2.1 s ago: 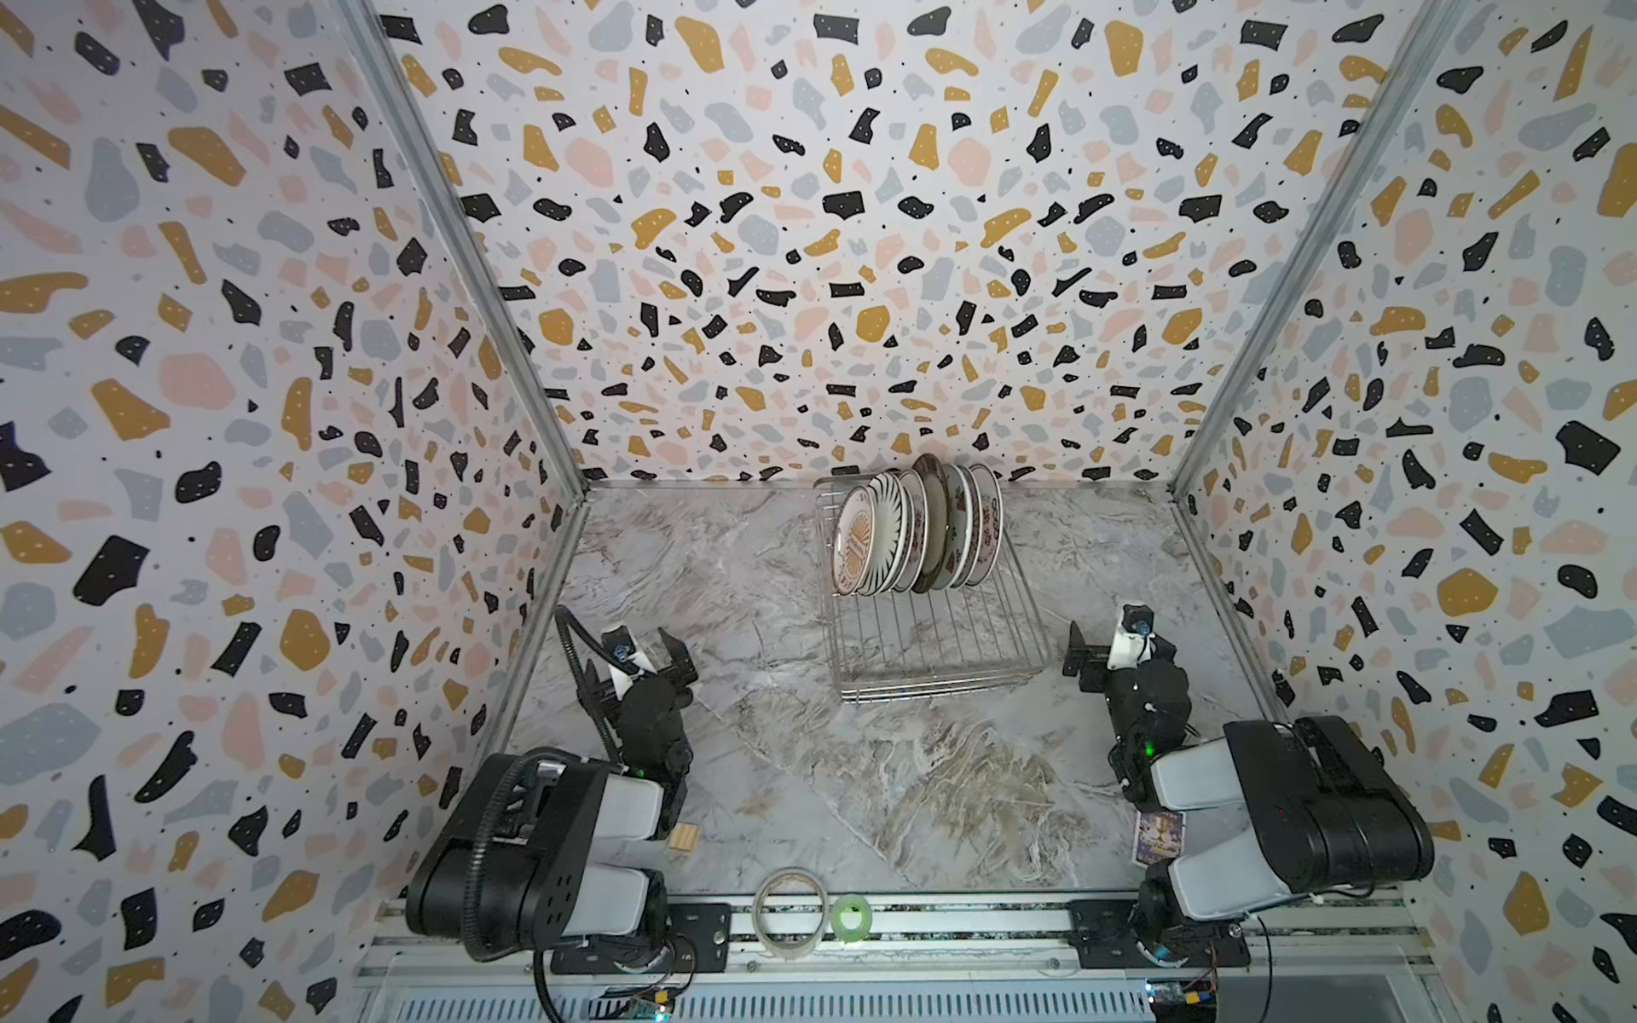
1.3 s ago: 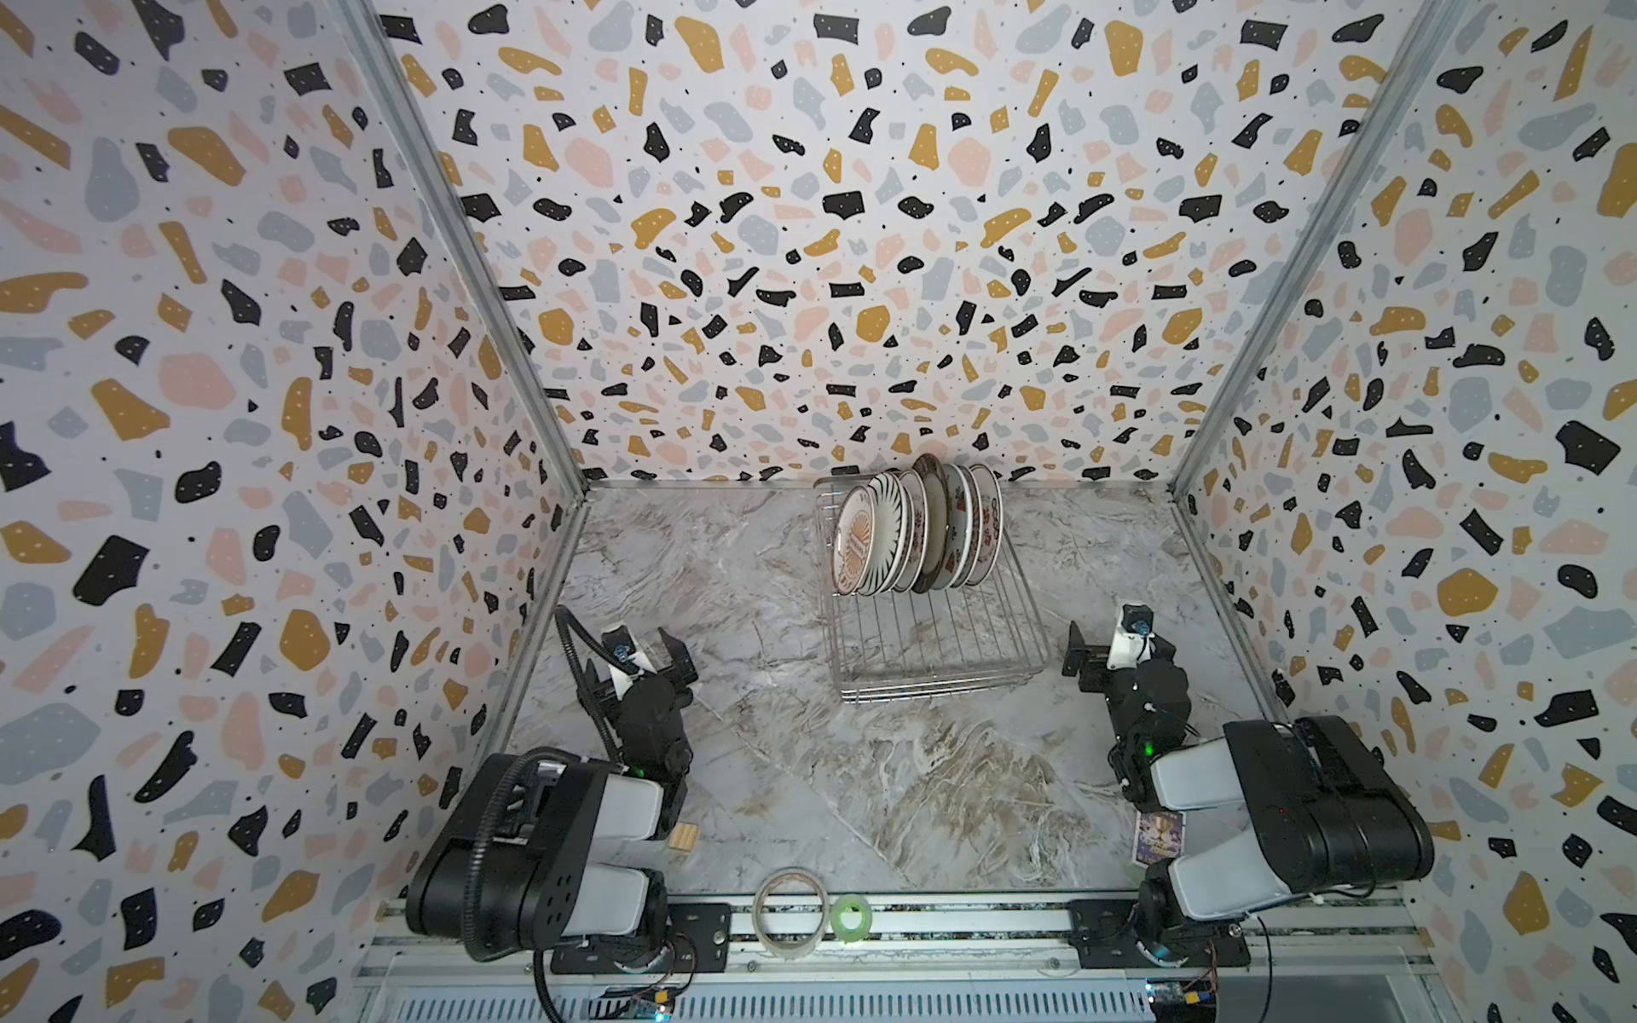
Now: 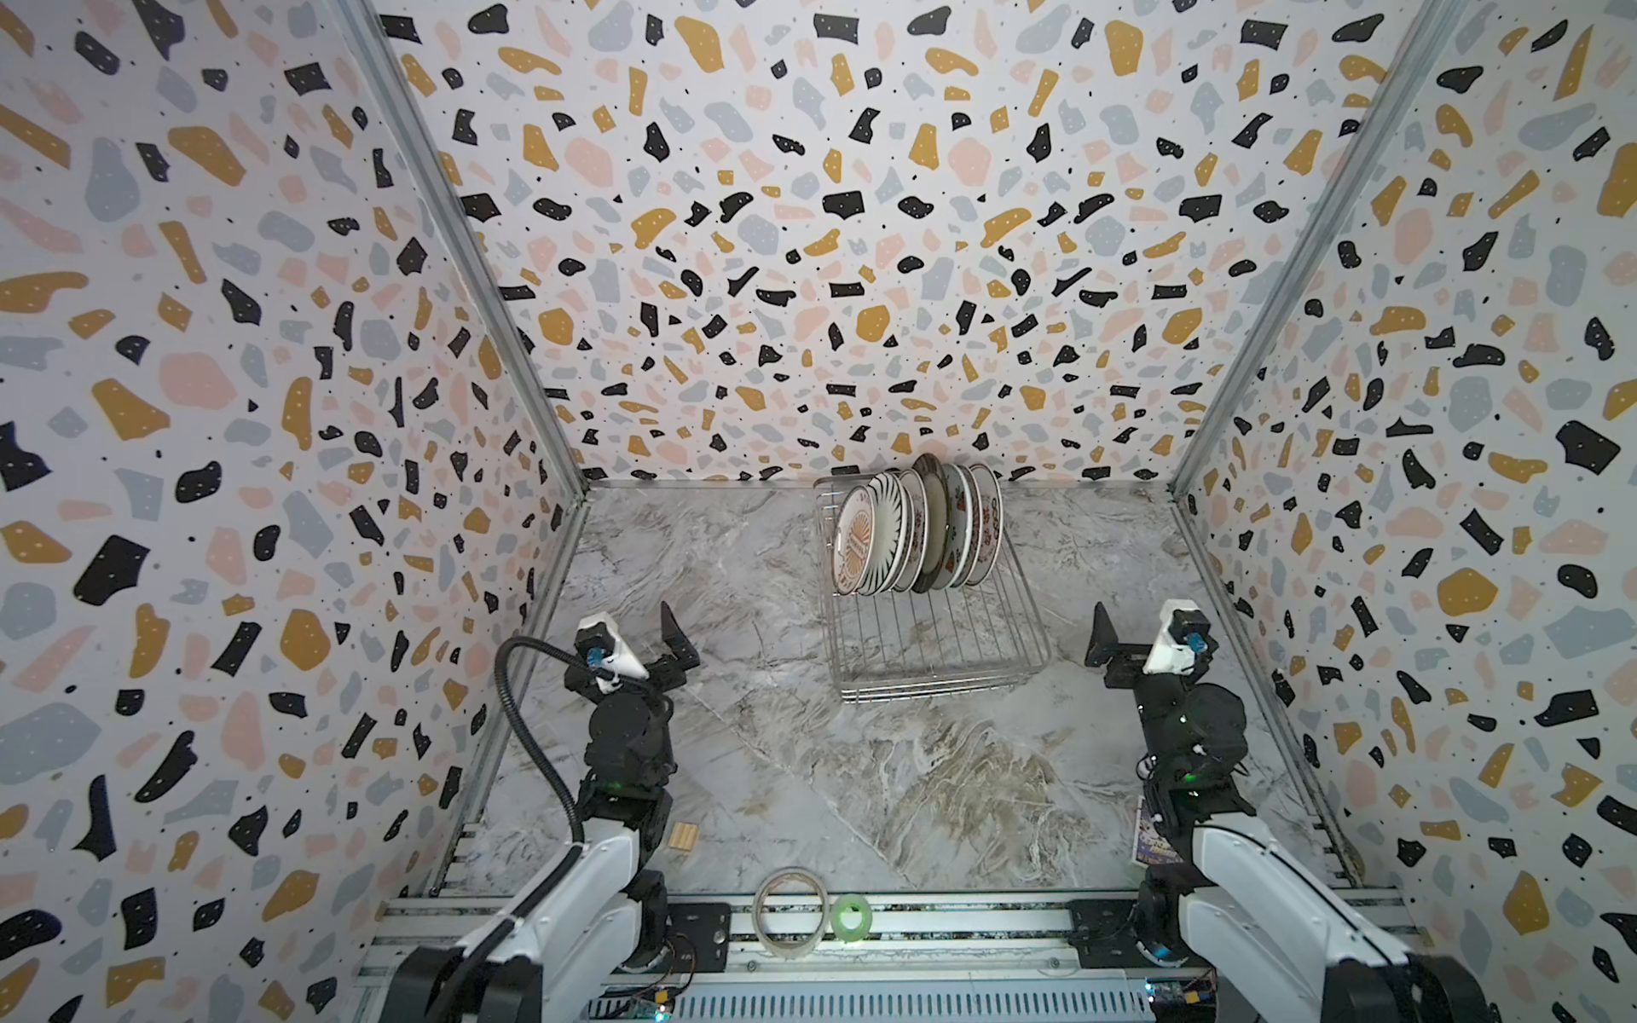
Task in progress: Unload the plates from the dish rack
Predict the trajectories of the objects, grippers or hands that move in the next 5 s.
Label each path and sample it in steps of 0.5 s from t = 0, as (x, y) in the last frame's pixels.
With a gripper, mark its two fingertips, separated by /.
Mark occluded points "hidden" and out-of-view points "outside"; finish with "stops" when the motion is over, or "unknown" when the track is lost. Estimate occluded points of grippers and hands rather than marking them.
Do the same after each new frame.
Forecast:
robot's left gripper: (594, 632)/(664, 607) (655, 608)/(697, 591) (650, 617)/(685, 609) (703, 578)/(739, 576) (763, 536)/(812, 531) (796, 548)/(849, 539) (798, 552)/(850, 542) (796, 554)/(848, 544) (794, 559)/(847, 549) (787, 561)/(841, 550) (777, 560)/(831, 547)
robot's right gripper: (1099, 607)/(1171, 609) (1072, 605)/(1127, 599) (1043, 627)/(1082, 610) (1016, 572)/(1049, 554) (959, 484)/(1002, 479) (930, 482)/(960, 481) stops

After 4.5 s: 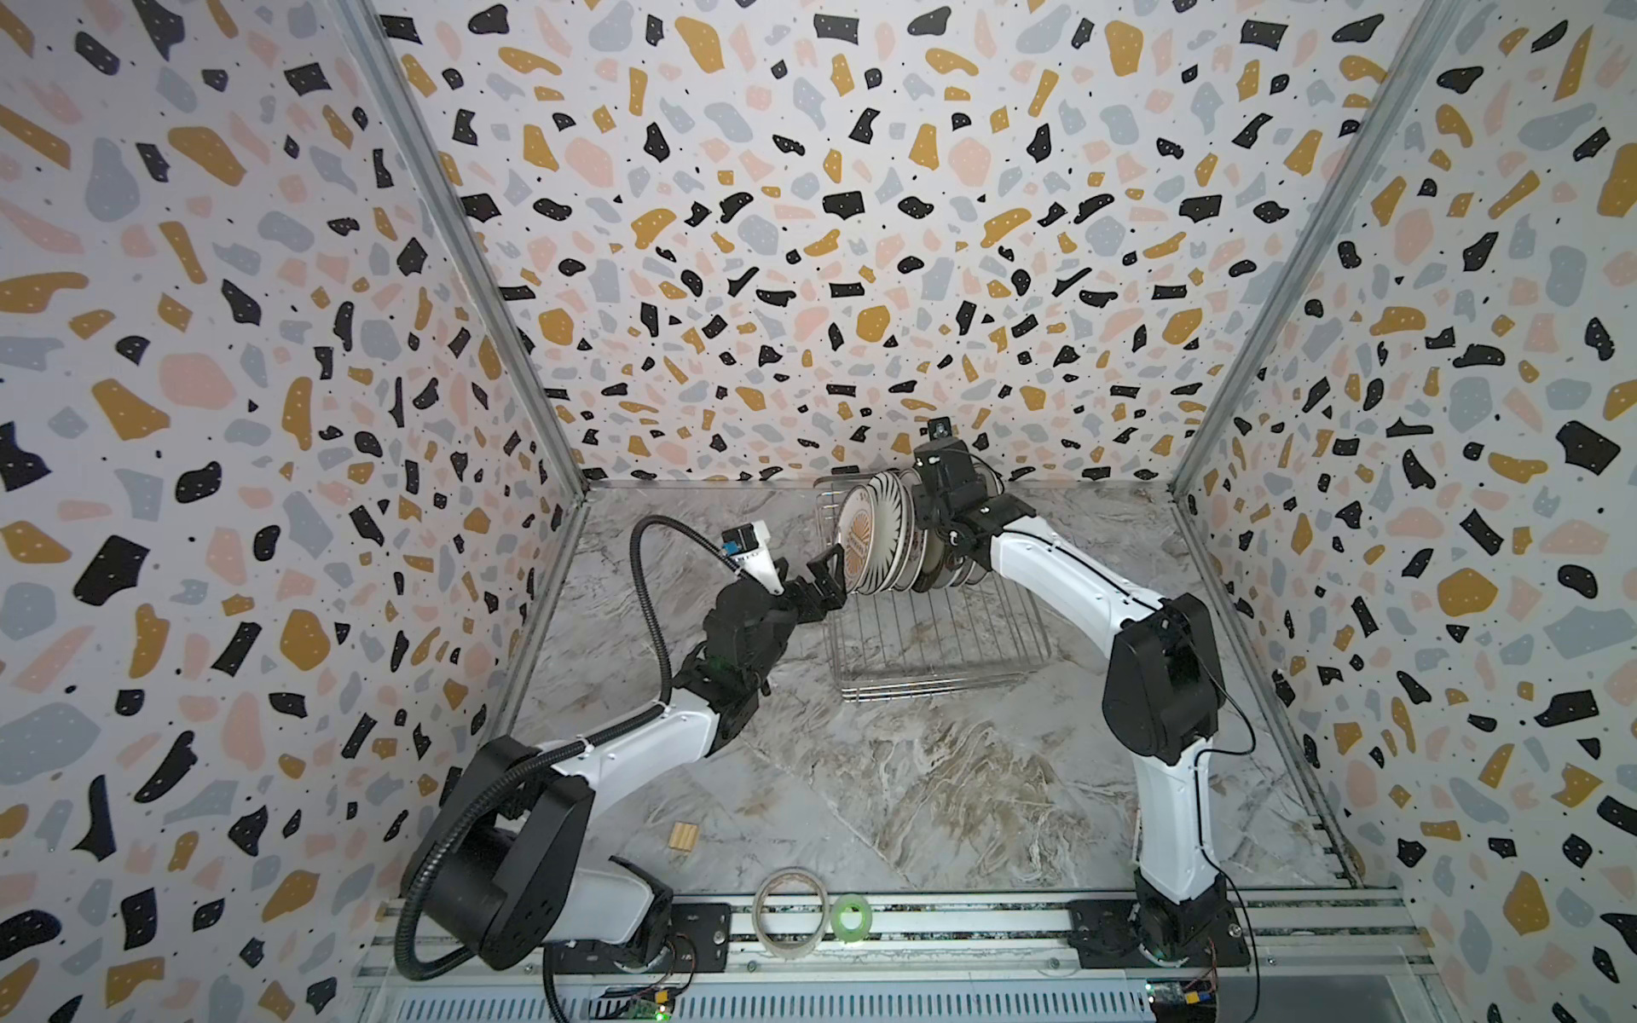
cream plate with dark rim: (931, 524) (938, 526) (946, 526) (962, 522) (980, 530) (954, 558) (922, 587) (914, 593) (915, 599) (910, 607) (900, 606)
robot's left gripper: (787, 560)/(841, 549) (777, 560)/(831, 547) (775, 567)/(829, 554) (770, 577)/(822, 563) (789, 594)/(835, 587) (809, 612)/(852, 614) (844, 624)/(865, 627) (857, 627)/(859, 627) (859, 632)/(861, 632) (856, 636)/(858, 635) (843, 630)/(845, 629)
robot's right gripper: (941, 486)/(947, 485) (942, 487)/(948, 486) (961, 478)/(967, 476) (985, 483)/(992, 481) (1012, 494)/(1019, 493) (997, 517)/(1002, 516) (964, 543)/(966, 542) (962, 546)/(964, 544) (951, 560)/(960, 554) (938, 582)/(962, 565) (961, 567)/(994, 544)

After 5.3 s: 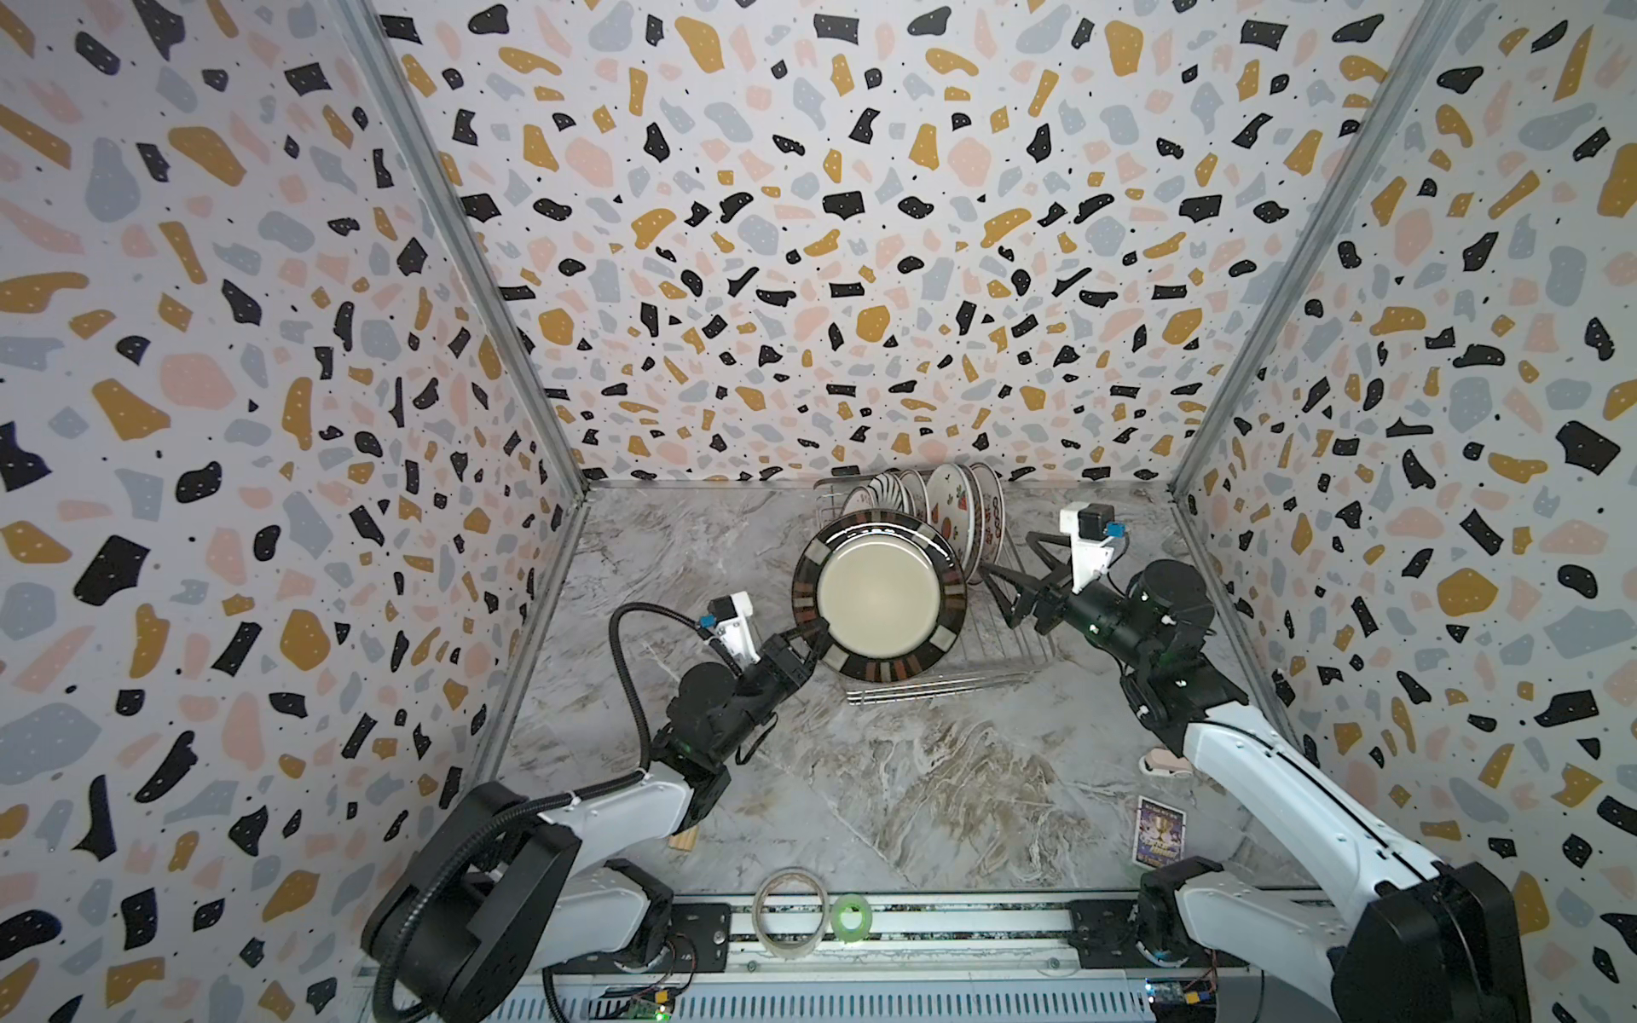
cream plate with dark rim: (880, 596) (793, 573) (740, 592) (696, 600) (686, 597) (680, 591) (683, 573) stops
robot's left gripper: (823, 623)/(824, 622) (745, 611)/(746, 610) (699, 633)/(699, 631) (663, 644)/(664, 641) (658, 633)/(659, 630) (654, 626)/(655, 623) (657, 609)/(657, 607) (658, 600)/(659, 597) (658, 609)/(660, 599) (653, 615)/(656, 600) (631, 629)/(638, 589)
robot's right gripper: (982, 565)/(1027, 537) (989, 591)/(1034, 563) (930, 598)/(968, 564) (827, 624)/(874, 582) (770, 633)/(815, 589) (749, 639)/(790, 595) stops

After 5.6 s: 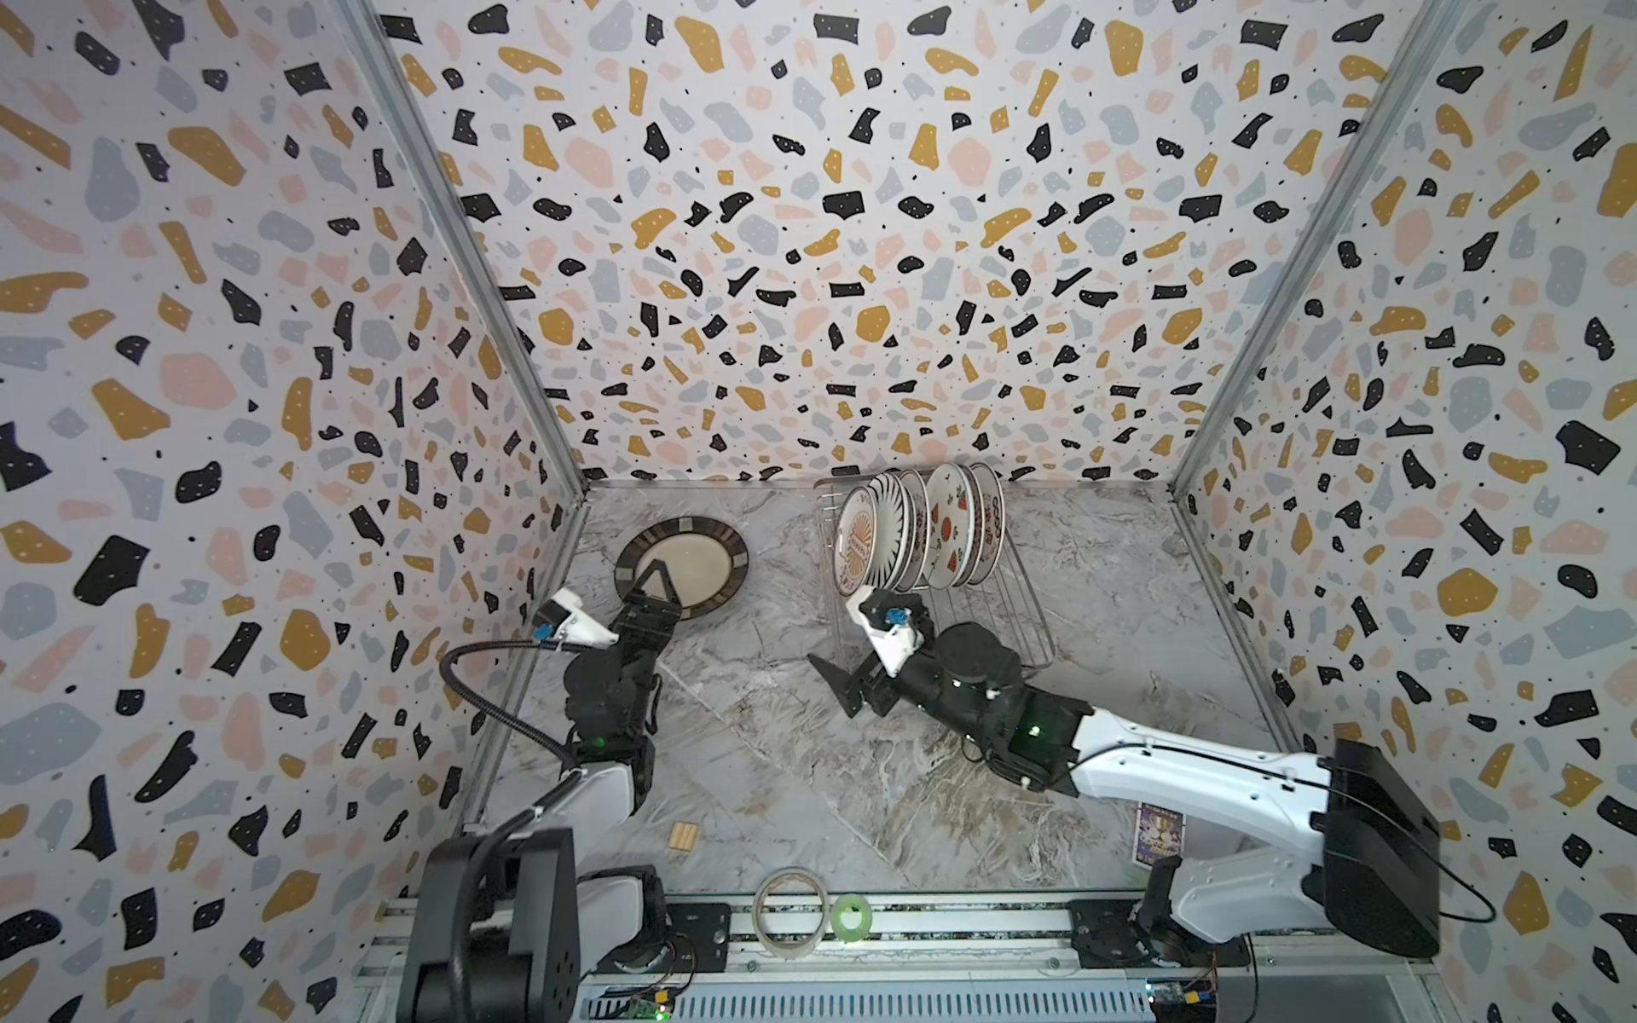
robot's left gripper: (637, 601)/(659, 566) (666, 596)/(704, 580) (686, 611)/(718, 603) (683, 606)/(711, 606) (759, 615)/(801, 616) (771, 616)/(815, 619) (775, 619)/(819, 618) (772, 618)/(816, 615) (770, 615)/(813, 609) stops
robot's right gripper: (809, 657)/(861, 600) (920, 625)/(983, 585) (922, 592)/(984, 568) (898, 548)/(960, 529) (882, 522)/(917, 513) (886, 524)/(909, 519) (893, 518)/(907, 515) (885, 520)/(902, 517) stops

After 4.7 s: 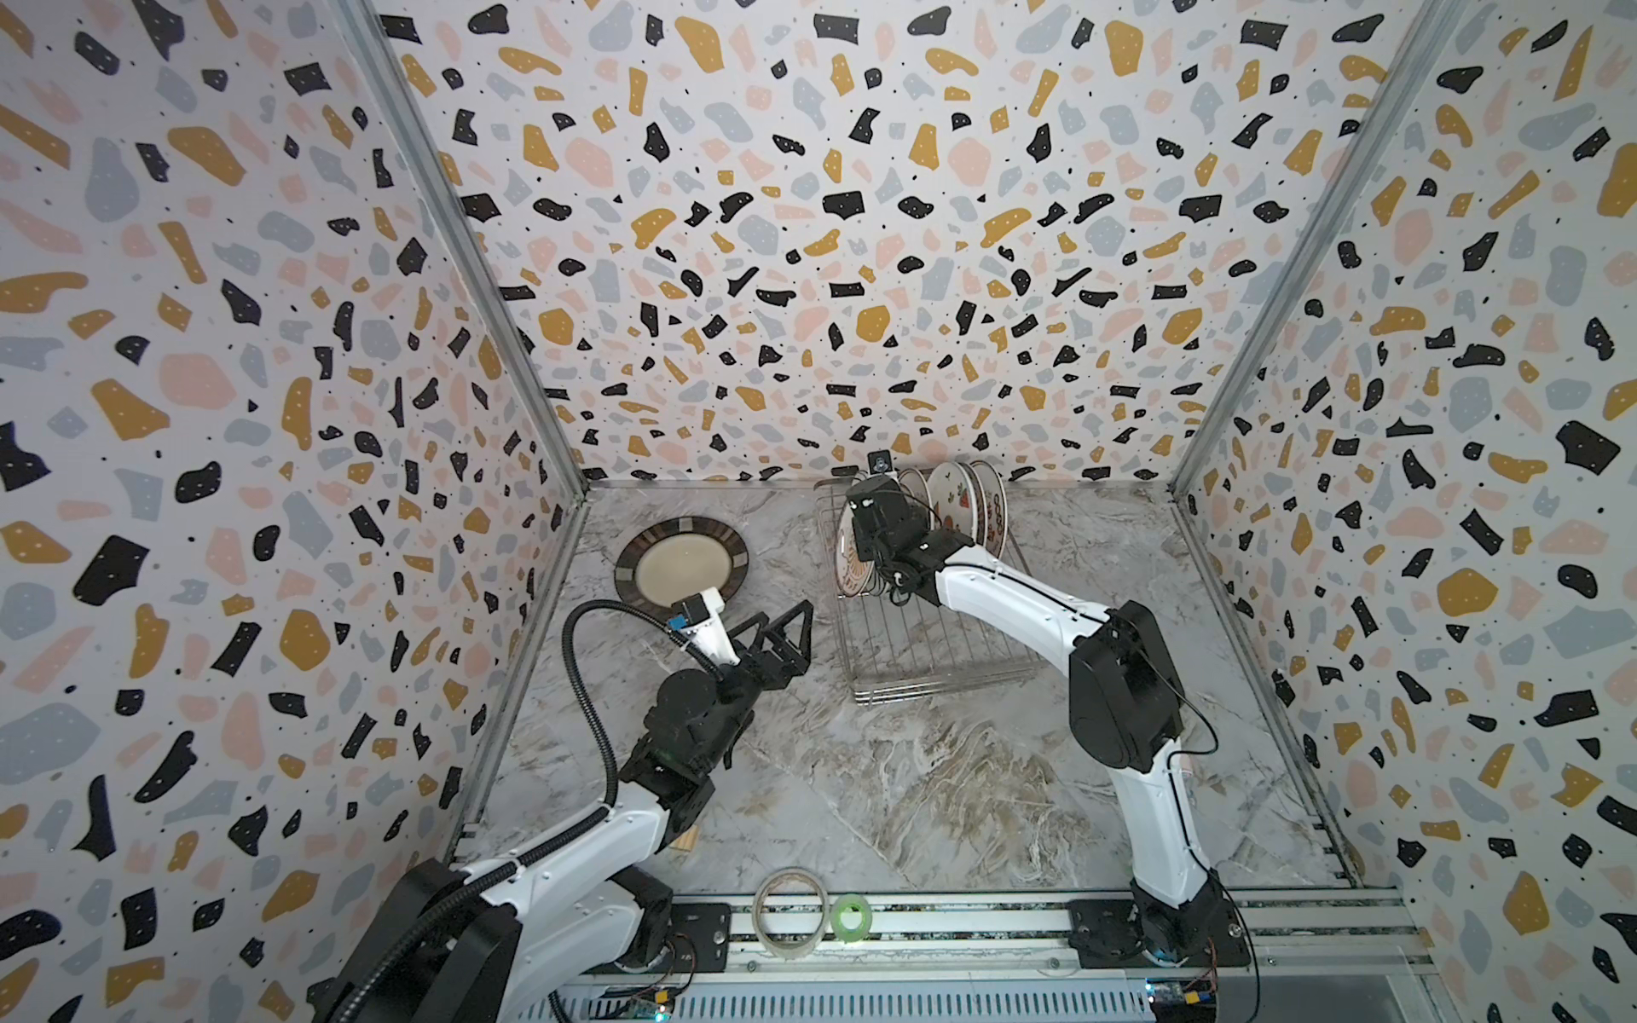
white plate with dark radial stripes: (880, 532) (880, 529) (898, 535) (926, 555) (942, 590) (937, 617) (911, 647) (897, 669) (888, 676) (886, 673) (868, 655)
robot's left gripper: (766, 615)/(809, 605) (761, 617)/(802, 606) (758, 619)/(798, 608) (762, 621)/(801, 615) (795, 631)/(833, 646) (803, 643)/(846, 660) (797, 648)/(837, 659) (822, 662)/(846, 671) (830, 675)/(834, 677) (829, 677)/(833, 679) (815, 663)/(819, 663)
robot's right gripper: (882, 514)/(890, 513) (889, 513)/(898, 511) (911, 524)/(920, 522) (956, 544)/(966, 542) (977, 579)/(986, 577) (978, 614)/(984, 613) (965, 636)/(969, 635) (940, 654)/(943, 651) (942, 649)/(944, 647) (926, 652)/(934, 644) (916, 657)/(940, 629)

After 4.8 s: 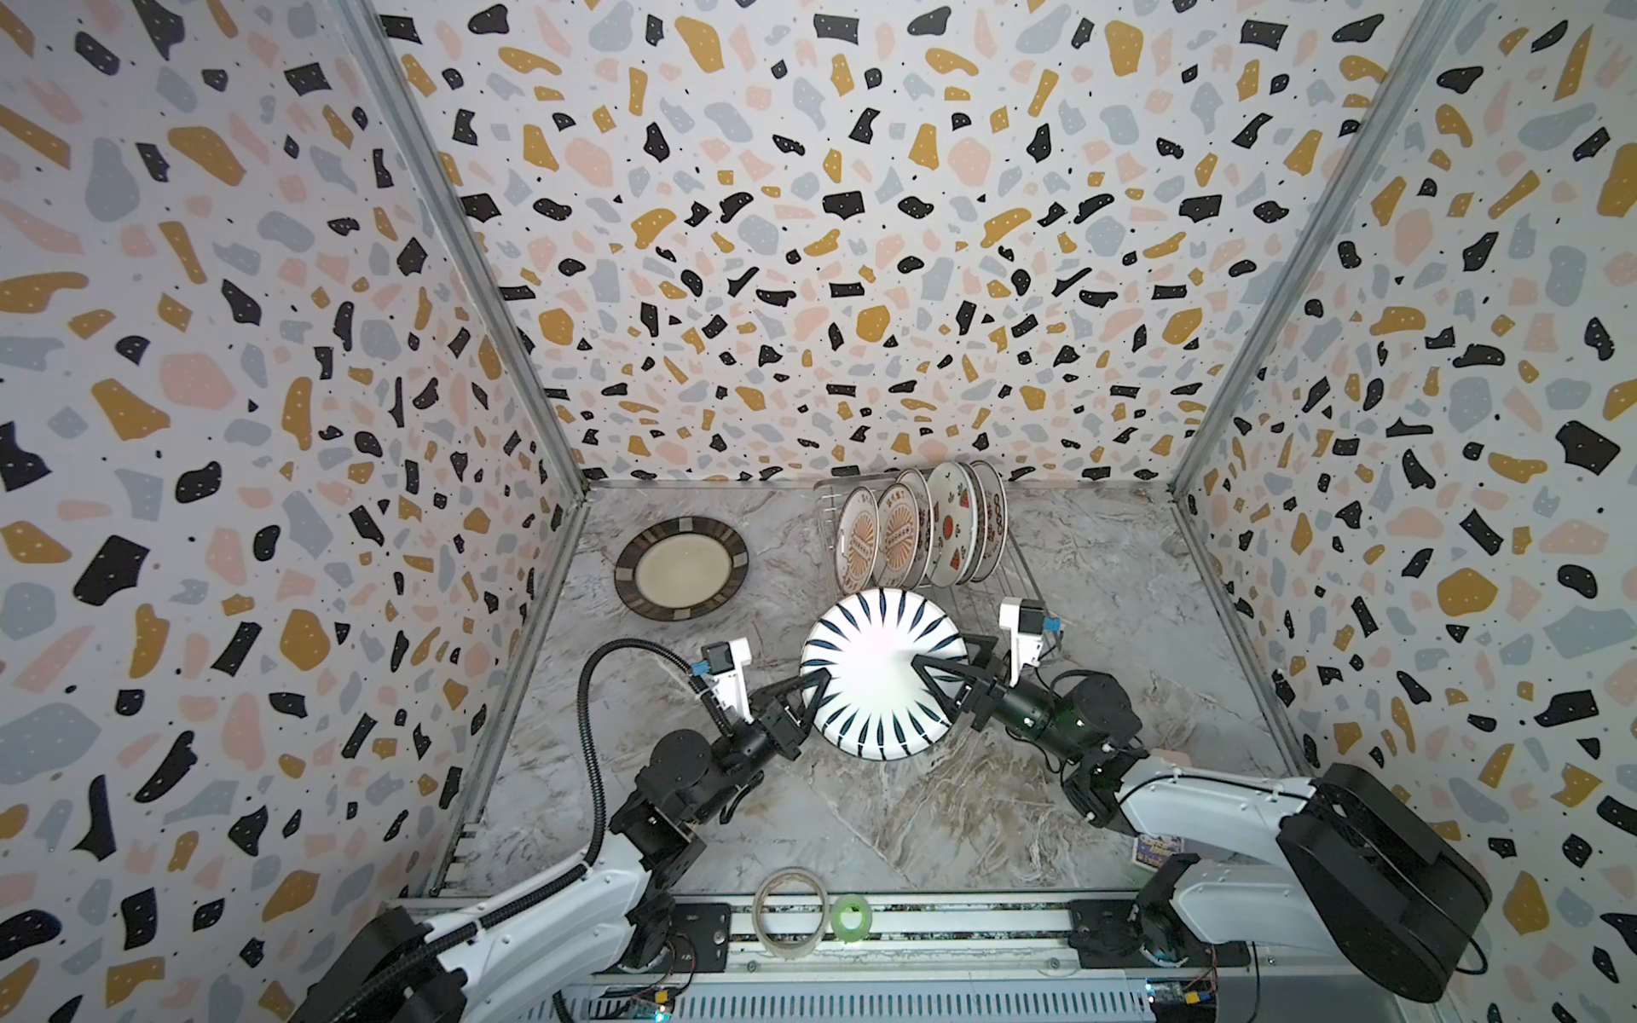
white plate with dark radial stripes: (883, 673) (847, 629) (779, 604) (711, 579) (680, 567) stops
robot's left gripper: (823, 672)/(827, 672) (790, 640)/(793, 638) (725, 616)/(727, 613) (671, 615)/(672, 610) (642, 602)/(643, 597) stops
robot's right gripper: (915, 658)/(933, 634) (925, 652)/(954, 624) (884, 659)/(925, 624) (805, 633)/(859, 593) (751, 628)/(803, 588) (724, 627)/(775, 587) (710, 633)/(760, 594) (708, 638)/(756, 598) (711, 649)/(758, 610) stops

